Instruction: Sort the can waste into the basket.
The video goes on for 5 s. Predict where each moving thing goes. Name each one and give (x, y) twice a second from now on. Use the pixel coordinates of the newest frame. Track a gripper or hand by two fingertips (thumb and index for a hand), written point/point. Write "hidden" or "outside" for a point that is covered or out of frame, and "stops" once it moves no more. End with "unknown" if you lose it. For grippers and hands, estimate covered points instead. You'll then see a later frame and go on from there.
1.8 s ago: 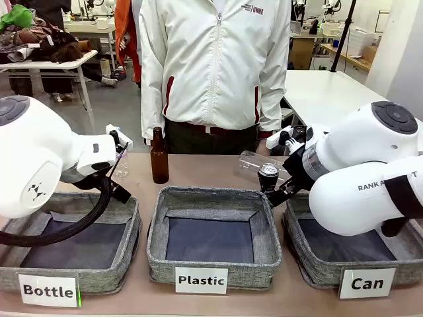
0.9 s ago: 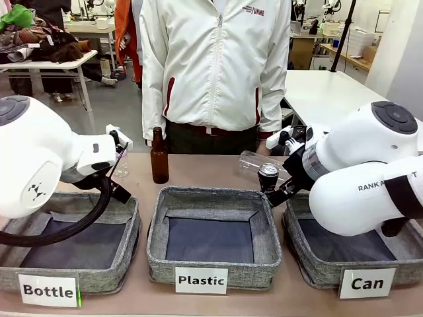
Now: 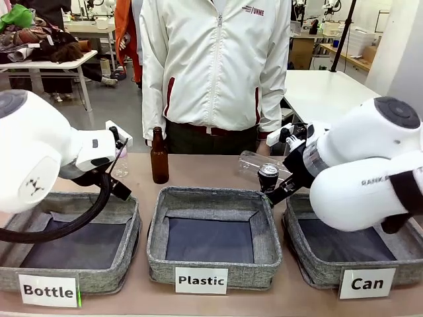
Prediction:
small plastic water bottle with blue cap: (118, 152) (118, 152) (118, 152) (118, 152) (119, 152) (132, 138) (173, 106) (204, 138) (210, 225) (210, 242) (210, 237)
hand on the left: (161, 158)/(155, 166) (161, 158)/(155, 166) (166, 151)/(160, 159) (172, 143)/(166, 151) (147, 148)/(131, 157) (140, 138)/(124, 146) (181, 110)/(179, 119) (212, 133)/(202, 151) (214, 162)/(197, 190) (200, 162)/(186, 183) (183, 156)/(175, 166)
hand on the right: (256, 156)/(261, 164) (256, 156)/(261, 164) (256, 156)/(261, 164) (256, 156)/(261, 164) (256, 155)/(261, 163) (255, 155)/(260, 163) (253, 156)/(258, 164) (257, 155)/(262, 163) (266, 154)/(270, 162) (264, 154)/(268, 162) (258, 155)/(262, 163)
robot's left gripper: (128, 198)/(104, 183) (105, 160)/(77, 159) outside outside outside stops
robot's right gripper: (292, 183)/(270, 199) (334, 169)/(314, 166) outside outside outside outside (362, 175)/(352, 173) (359, 172)/(347, 172) (327, 156)/(323, 169) (351, 162)/(357, 178) (372, 165)/(380, 184)

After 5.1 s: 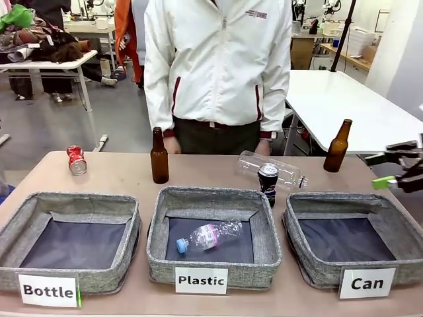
small plastic water bottle with blue cap: (210, 236) (205, 227) stops
brown glass bottle: (338, 147) (338, 147) hidden (338, 147) (338, 147) (299, 136) (260, 125) (221, 114) (182, 98) (144, 83) (77, 199)
hand on the left: (179, 155)/(173, 162) (162, 156)/(156, 164) (160, 157)/(154, 165) (160, 157)/(154, 165) (163, 158)/(157, 166) (176, 143)/(173, 155) (188, 128)/(188, 143) (201, 113)/(203, 131) (181, 97)/(178, 117) (161, 81)/(153, 103) (96, 186)/(63, 192)
hand on the right: (256, 155)/(261, 163) (248, 153)/(253, 161) (252, 152)/(257, 159) (284, 141)/(294, 144) (343, 138)/(364, 127) (300, 128)/(312, 123) (256, 118)/(261, 119) (213, 108)/(210, 116) (232, 129)/(234, 136) (251, 151)/(257, 157) (255, 151)/(260, 156)
robot's right gripper: (361, 163)/(367, 182) (306, 153)/(311, 172) (298, 156)/(303, 174) (289, 164)/(293, 182) (345, 164)/(347, 182) outside outside (342, 156)/(334, 168) (317, 156)/(311, 169) (300, 165)/(297, 181) (284, 168)/(284, 184)

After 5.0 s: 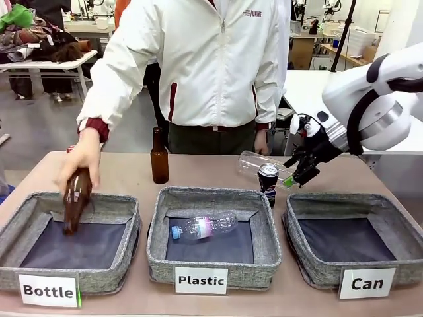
brown glass bottle: (77, 199) (72, 214) (67, 228) (62, 241) (57, 242) (59, 241) (63, 241) stops
brown glass bottle: (159, 157) (159, 157) (159, 157) (159, 157) (159, 157) (159, 157) (159, 157) (159, 157) (159, 157) (159, 157) (172, 152)
black soda can: (268, 186) (268, 186) (268, 186) (268, 186) (268, 186) (268, 186) (267, 185) (269, 180) (286, 158) (337, 178) (369, 201)
hand on the left: (96, 186)/(63, 192) (95, 179)/(65, 183) (94, 171)/(67, 174) (103, 164)/(80, 167) (152, 157)/(142, 164) (155, 160)/(149, 167) (156, 161)/(149, 168) (165, 156)/(158, 164) (181, 145)/(174, 150) (177, 157)/(153, 168) (186, 155)/(172, 167)
hand on the right: (255, 151)/(260, 156) (254, 151)/(259, 156) (253, 151)/(258, 157) (251, 151)/(256, 158) (246, 153)/(251, 161) (246, 155)/(251, 163) (247, 156)/(252, 164) (249, 155)/(254, 163) (253, 154)/(258, 162) (259, 155)/(264, 163) (266, 157)/(271, 165)
robot's right gripper: (284, 168)/(284, 184) (274, 172)/(277, 189) (271, 178)/(275, 194) (268, 178)/(273, 194) (265, 180)/(271, 195) (262, 182)/(269, 196) (260, 185)/(265, 195) (260, 188)/(263, 195) (276, 162)/(281, 169) (333, 181)/(343, 192) (372, 207)/(383, 218)

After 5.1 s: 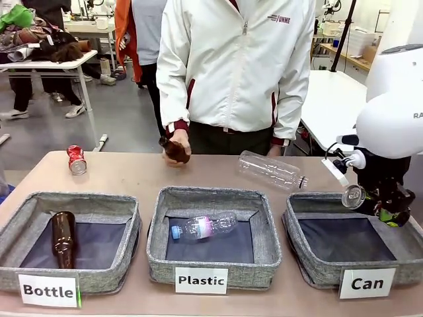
brown glass bottle: (175, 151) (159, 156) (144, 162) (118, 194) (105, 233) (110, 236) stops
black soda can: (375, 205) (369, 224) (364, 243) (360, 255) stops
hand on the left: (189, 153)/(178, 165) (174, 158)/(156, 164) (160, 162)/(133, 163) (136, 185)/(108, 185) (119, 206)/(93, 220) (127, 184)/(113, 194) (160, 149)/(156, 155) (158, 159)/(152, 166) (156, 162)/(150, 169) (159, 164)/(153, 171) (166, 163)/(160, 170)
hand on the right: (268, 157)/(272, 165) (265, 159)/(270, 166) (262, 160)/(267, 168) (258, 160)/(263, 167) (254, 158)/(259, 166) (250, 157)/(255, 165) (245, 157)/(249, 165) (242, 156)/(247, 164) (244, 156)/(249, 164) (246, 154)/(251, 162) (247, 142)/(252, 154)
robot's right gripper: (373, 207)/(384, 218) (365, 199)/(383, 217) (355, 193)/(375, 216) (330, 182)/(344, 201) (353, 167)/(370, 165) (377, 155)/(396, 137) (375, 158)/(394, 142) (342, 167)/(354, 146) stops

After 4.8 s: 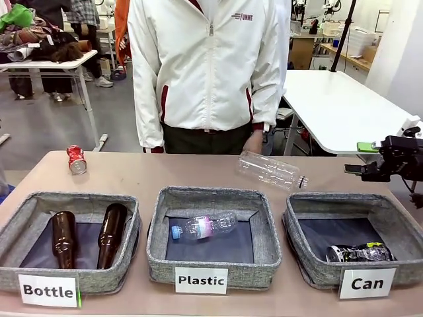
large clear plastic bottle: (272, 170) (272, 170) (273, 167) (261, 157) (242, 149) (227, 190) (208, 224) (215, 236) (214, 237) stops
crushed red soda can: (77, 160) (77, 160) (77, 160) (77, 160) (77, 160) (77, 160) (76, 160) (73, 161) (72, 160) (56, 145) (21, 162)
hand on the left: (163, 164)/(157, 171) (170, 161)/(164, 168) (173, 159)/(167, 166) (175, 158)/(170, 166) (174, 158)/(169, 166) (172, 155)/(167, 163) (171, 154)/(165, 163) (170, 154)/(164, 162) (168, 157)/(162, 165) (164, 161)/(158, 169) (160, 164)/(154, 171)
hand on the right: (243, 151)/(248, 158) (252, 137)/(262, 151) (259, 153)/(291, 160) (259, 143)/(283, 165) (249, 132)/(254, 168) (233, 171)/(249, 209) (208, 197)/(224, 227) (205, 233)/(217, 250) (206, 202)/(215, 217) (218, 158)/(223, 169) (238, 151)/(242, 159)
robot's left gripper: outside (25, 119)/(9, 135) (46, 132)/(27, 146) (77, 134)/(52, 146) (82, 144)/(57, 155) (85, 156)/(61, 167) (79, 165)/(74, 167) (77, 165)/(77, 166) (82, 163)/(71, 167) (77, 144)/(66, 148) (23, 185)/(21, 184)

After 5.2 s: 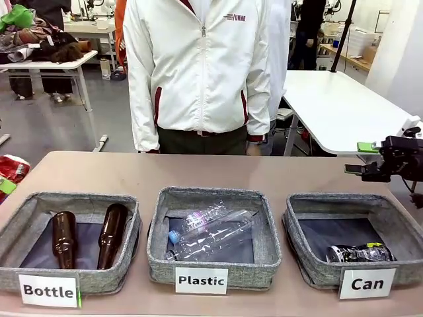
crushed red soda can: (5, 180) (69, 160) (142, 148) (247, 166) (352, 184) (338, 227) (330, 232) stops
hand on the left: (158, 164)/(152, 171) (158, 164)/(152, 170) (160, 163)/(154, 170) (171, 163)/(165, 170) (182, 163)/(176, 170) stops
hand on the right: (247, 157)/(251, 164) (245, 158)/(250, 166) (246, 159)/(251, 167) (257, 160)/(262, 167) (268, 160)/(272, 168) stops
robot's left gripper: (14, 192)/(13, 190) (26, 191)/(26, 189) (181, 147)/(177, 139) (298, 171)/(296, 160) (360, 200)/(357, 188) (359, 209)/(356, 192) (359, 202)/(353, 177) (285, 185)/(274, 168) (254, 179)/(241, 167) (254, 179)/(241, 167) (247, 174)/(233, 168)
robot's right gripper: (345, 168)/(357, 147) (347, 167)/(360, 145) outside outside outside outside outside outside (350, 173)/(362, 149) (336, 174)/(347, 150) (337, 175)/(347, 150)

